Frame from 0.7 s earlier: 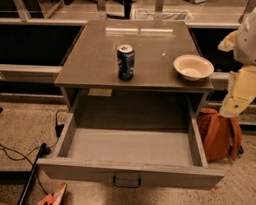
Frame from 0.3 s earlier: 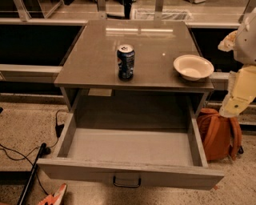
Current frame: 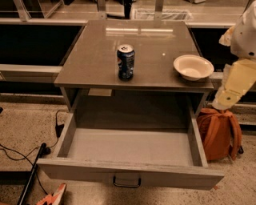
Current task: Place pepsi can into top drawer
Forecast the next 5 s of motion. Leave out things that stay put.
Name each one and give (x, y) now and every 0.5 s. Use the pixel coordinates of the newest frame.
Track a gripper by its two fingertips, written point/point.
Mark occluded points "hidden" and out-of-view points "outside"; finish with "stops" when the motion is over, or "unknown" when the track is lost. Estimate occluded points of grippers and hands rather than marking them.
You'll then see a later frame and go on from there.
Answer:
blue pepsi can: (126, 62) (126, 62) (126, 62) (126, 62) (126, 62) (126, 62) (122, 58) (119, 58) (118, 67) (119, 76) (121, 90)
robot gripper: (217, 106)/(220, 41) (176, 75)/(185, 25) (148, 66)/(162, 29) (128, 68)/(145, 40) (118, 64)/(131, 44) (115, 59)/(123, 46) (112, 56)/(121, 41) (107, 58)/(116, 38) (104, 69)/(113, 46) (103, 79)/(111, 56) (105, 94)/(113, 70)

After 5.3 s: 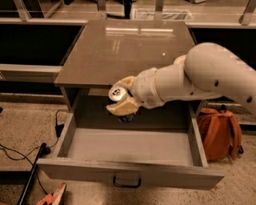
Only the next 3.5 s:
blue pepsi can: (122, 105) (125, 110) (127, 116) (129, 128) (127, 133) (127, 134) stops
robot gripper: (108, 108)/(116, 84) (111, 114)/(118, 91) (114, 119)/(121, 98) (119, 130)/(125, 111) (119, 135)/(124, 117) (120, 141)/(125, 114) (120, 146)/(126, 112) (120, 150)/(126, 110)

